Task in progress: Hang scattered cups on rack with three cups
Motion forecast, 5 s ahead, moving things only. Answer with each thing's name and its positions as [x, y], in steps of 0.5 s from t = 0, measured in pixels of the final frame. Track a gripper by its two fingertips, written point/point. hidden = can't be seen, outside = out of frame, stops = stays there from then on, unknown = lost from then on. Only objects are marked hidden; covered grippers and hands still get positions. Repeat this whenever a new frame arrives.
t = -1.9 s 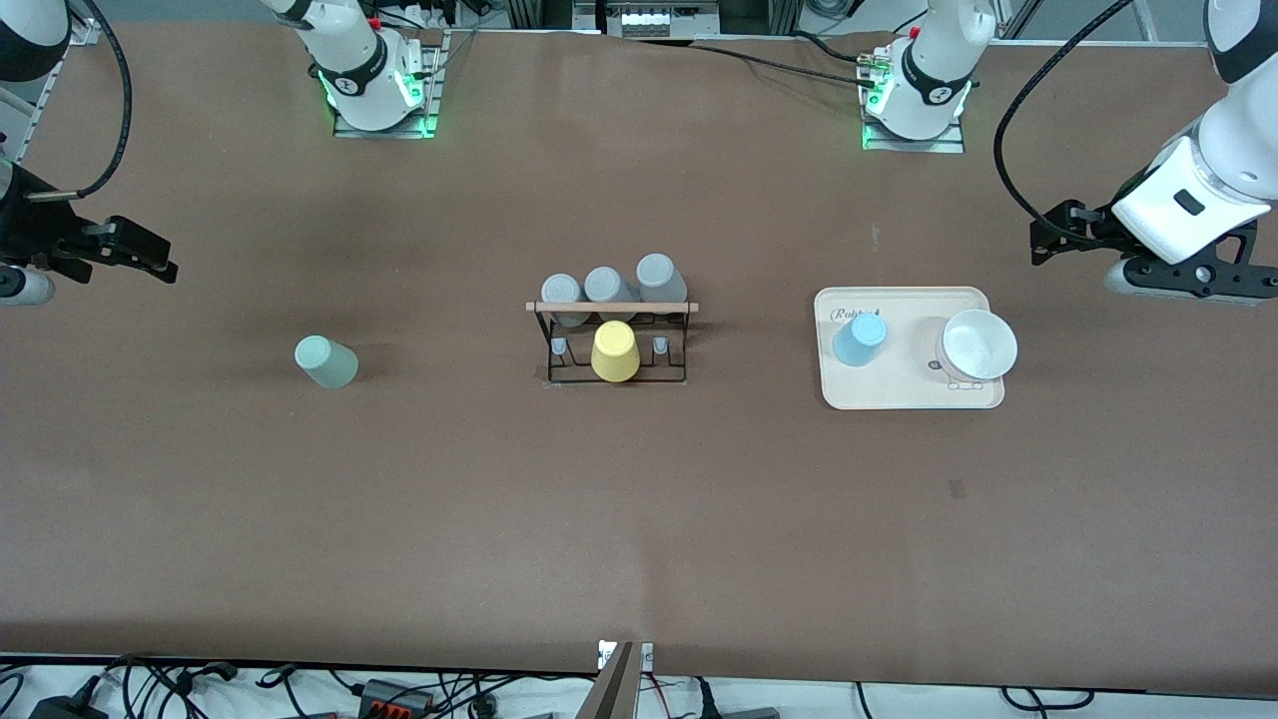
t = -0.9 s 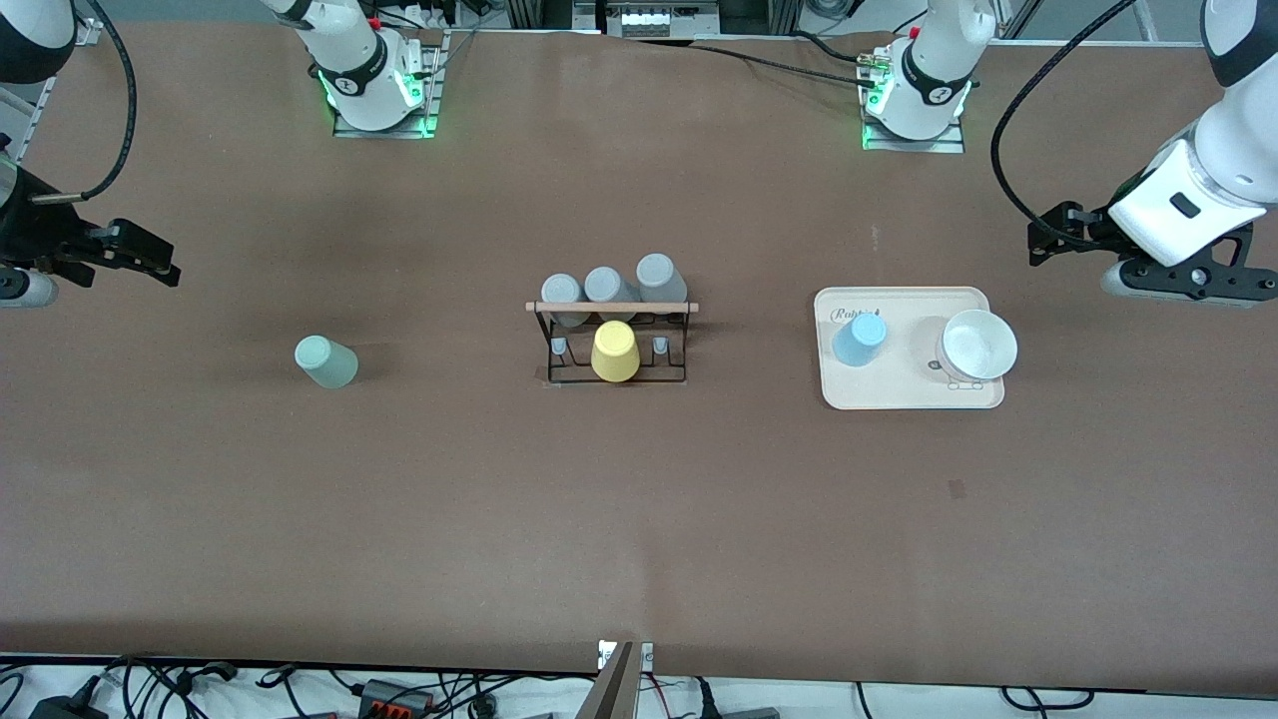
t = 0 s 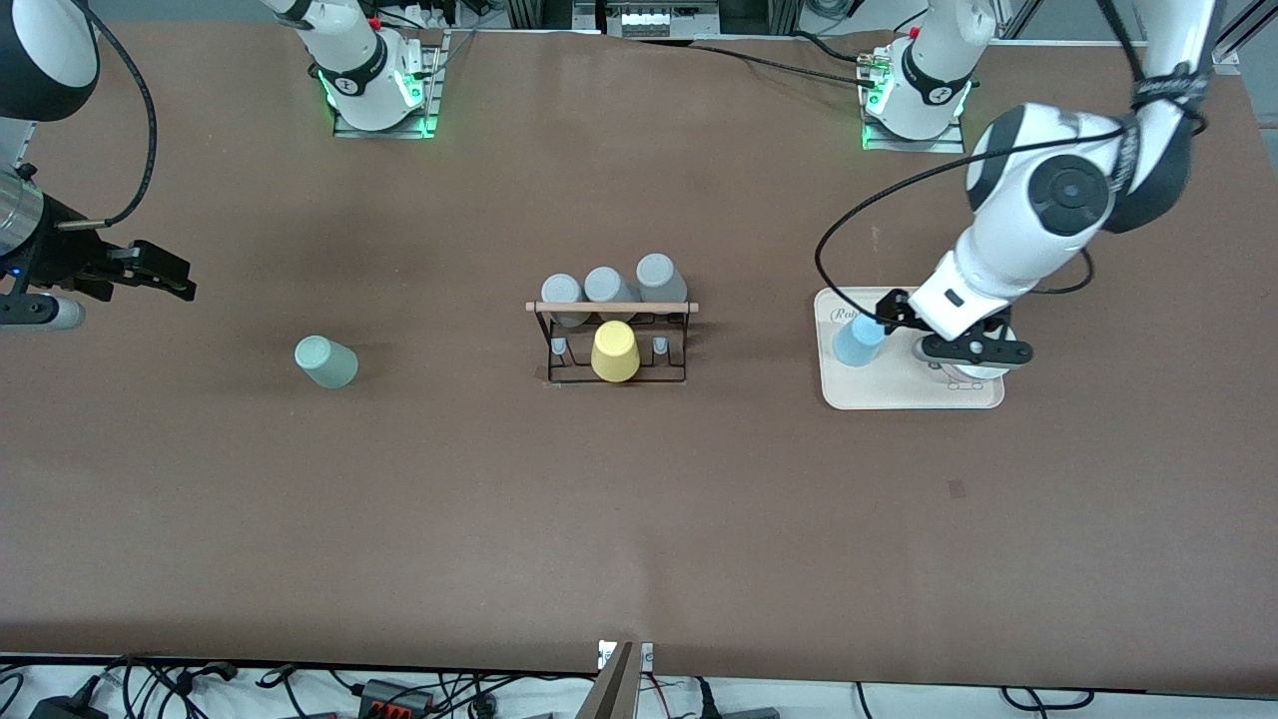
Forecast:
light blue cup: [861, 337] [861, 337] [861, 337] [861, 337] [858, 342] [861, 357] [841, 366] [730, 355] [671, 352] [661, 353] [659, 354]
robot's left gripper: [891, 328]/[954, 333] [862, 350]/[917, 354] [854, 342]/[907, 346] [844, 338]/[896, 343] [841, 339]/[883, 343] [842, 351]/[880, 357] [836, 353]/[881, 363] [708, 336]/[754, 346] [648, 339]/[692, 345] stops
robot's right gripper: [113, 294]/[188, 293] [112, 297]/[188, 297] [114, 302]/[190, 302] [116, 305]/[191, 305] [116, 306]/[191, 307] [120, 309]/[194, 309] [123, 310]/[196, 311] [151, 314]/[220, 314] [189, 328]/[254, 327] [210, 337]/[273, 336] [239, 349]/[298, 347]

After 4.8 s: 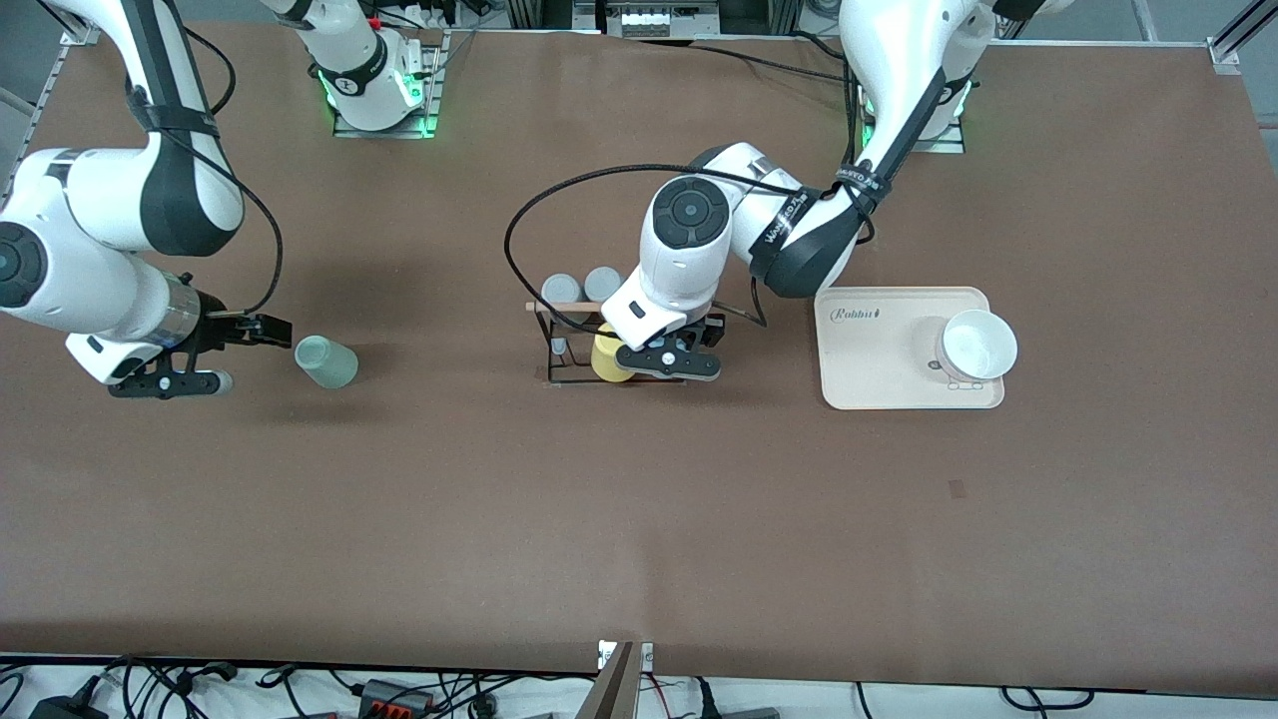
pale green cup: [326, 362] [326, 362] [326, 362] [326, 362] [326, 362] [325, 362] [333, 366] [361, 374] [389, 382] [479, 366] [547, 351]
robot's left gripper: [643, 342]/[685, 347] [643, 346]/[684, 351] [638, 344]/[679, 349] [633, 348]/[691, 354] [709, 351]/[776, 350] [902, 332]/[981, 342] [984, 264]/[1063, 278] [1006, 273]/[1086, 287] [1021, 281]/[1103, 293] [1050, 263]/[1132, 270] [1042, 259]/[1125, 268]
robot's right gripper: [224, 344]/[286, 342] [256, 359]/[313, 356] [275, 363]/[329, 361] [279, 361]/[333, 359] [286, 360]/[339, 357] [289, 359]/[340, 357] [297, 362]/[334, 361] [274, 373]/[315, 370] [333, 378]/[378, 373] [451, 351]/[496, 350] [520, 331]/[563, 332]

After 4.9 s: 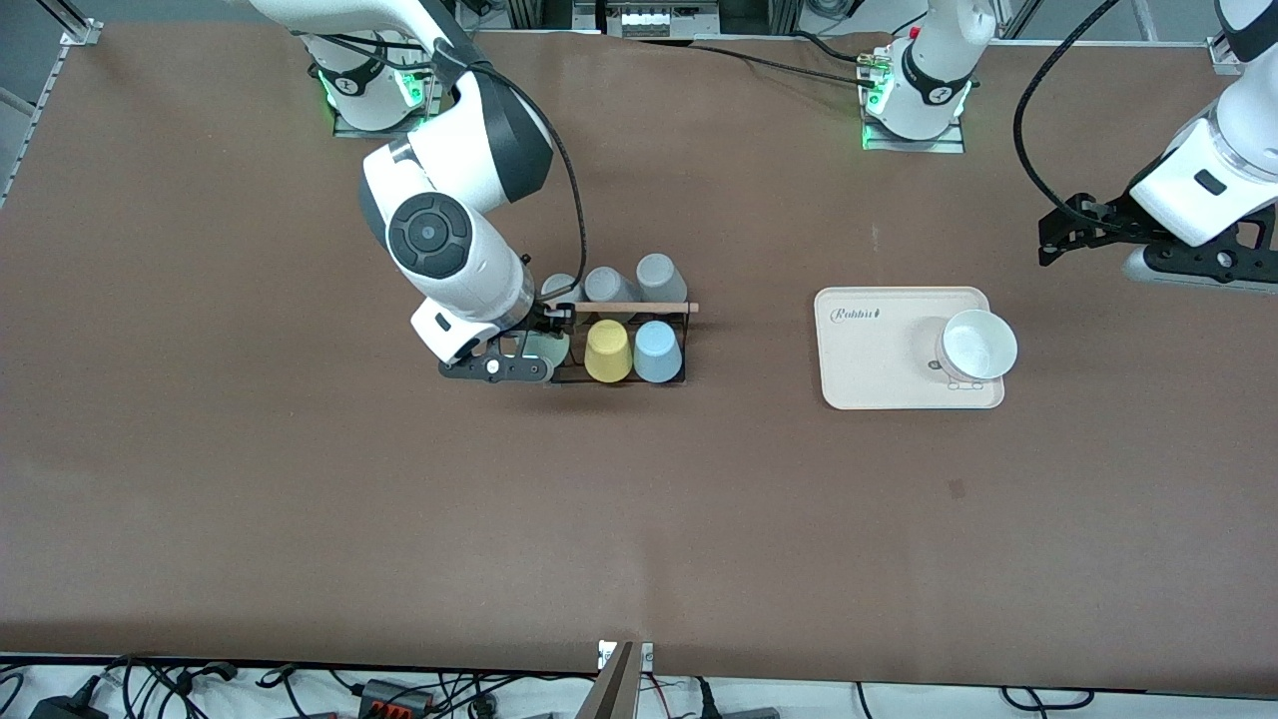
robot's right gripper: [513, 330]/[556, 332] [529, 328]/[572, 329] [526, 331]/[568, 333] [528, 335]/[569, 337] [533, 344]/[572, 347] [523, 349]/[581, 355] [464, 354]/[528, 363] [302, 354]/[374, 354] [94, 353]/[171, 351] [75, 338]/[158, 335] [107, 280]/[185, 277]

